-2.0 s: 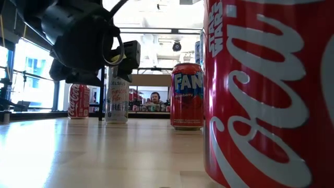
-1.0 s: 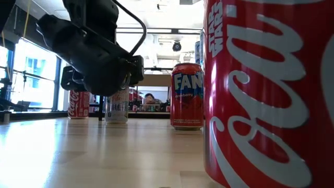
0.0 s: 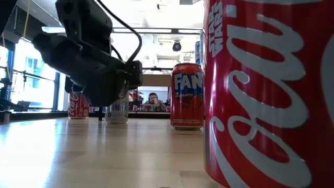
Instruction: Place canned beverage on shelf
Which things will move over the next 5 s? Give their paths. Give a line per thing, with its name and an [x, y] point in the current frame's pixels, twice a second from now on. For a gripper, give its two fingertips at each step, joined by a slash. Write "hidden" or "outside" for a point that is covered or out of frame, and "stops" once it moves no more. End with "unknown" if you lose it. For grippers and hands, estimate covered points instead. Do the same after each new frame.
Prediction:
white Celsius can: [117, 94] [122, 91] [126, 87] [131, 70] [139, 44] [148, 39] [154, 48] [165, 57] [173, 58] [176, 58] [179, 56]
robot's left gripper: [109, 87]/[135, 84] [116, 88]/[129, 86] [120, 83]/[133, 81] [127, 62]/[141, 60] [135, 30]/[148, 30] [144, 26]/[156, 26] [147, 38]/[159, 37] [160, 49]/[170, 47] [168, 51]/[178, 48] [171, 54]/[180, 52] [175, 53]/[183, 50]

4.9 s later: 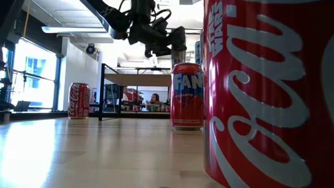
robot's left gripper: [174, 52]/[182, 49] [177, 56]/[184, 53] [176, 58]/[183, 55] [176, 59]/[183, 56] [179, 63]/[185, 59] [177, 62]/[184, 59] [177, 61]/[185, 58] [176, 60]/[186, 57] [176, 60]/[186, 55] [176, 58]/[187, 54] [159, 49]/[171, 43]

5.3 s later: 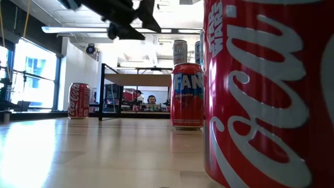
red Fanta can: [187, 97] [187, 97] [187, 97] [187, 97] [188, 97] [188, 97] [191, 92] [197, 82] [182, 38] [165, 40] [159, 54]
robot's left gripper: [145, 38]/[160, 31] [144, 26]/[159, 9] [161, 33]/[180, 16] [182, 54]/[204, 45] [182, 72]/[203, 63] [182, 88]/[203, 78] [186, 87]/[204, 79] [195, 68]/[213, 58] [174, 25]/[191, 15] [160, 35]/[174, 29] [153, 50]/[165, 46]

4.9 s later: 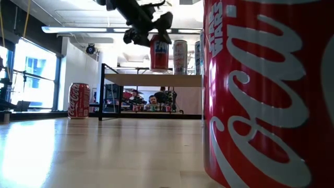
red Fanta can: [159, 53] [160, 57] [160, 62] stops
robot's left gripper: [155, 47]/[167, 43] [152, 55]/[163, 51] [156, 60]/[166, 56] [157, 61]/[166, 57] [155, 59]/[164, 56] [156, 58]/[165, 53] [156, 59]/[166, 54] [155, 60]/[166, 54] [155, 58]/[166, 52] [145, 51]/[156, 46] [109, 55]/[124, 51]

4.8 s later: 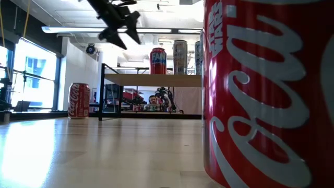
red Coca-Cola can: [79, 101] [79, 101] [79, 101] [79, 101] [79, 101] [79, 101] [79, 101] [81, 101] [83, 95] [82, 73] [90, 50]
robot's left gripper: [127, 50]/[139, 45] [88, 58]/[106, 58] [86, 61]/[105, 60] [82, 66]/[101, 66] [75, 77]/[94, 77] [69, 83]/[88, 84] [70, 88]/[89, 89] [71, 90]/[87, 91] [73, 85]/[88, 85] [74, 64]/[88, 64] [80, 39]/[94, 38]

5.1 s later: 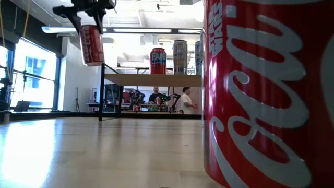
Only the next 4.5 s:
red Coca-Cola can: [92, 45] [97, 37] [102, 36] [112, 38] [121, 34] [129, 31] [126, 29] [118, 34] [103, 60] [109, 84]
robot's left gripper: [82, 37]/[96, 35] [87, 28]/[102, 25] [92, 26]/[108, 23] [102, 25]/[118, 23] [112, 23]/[128, 22] [118, 20]/[134, 18] [116, 19]/[131, 16] [108, 24]/[124, 20] [97, 49]/[114, 48] [101, 72]/[119, 71]

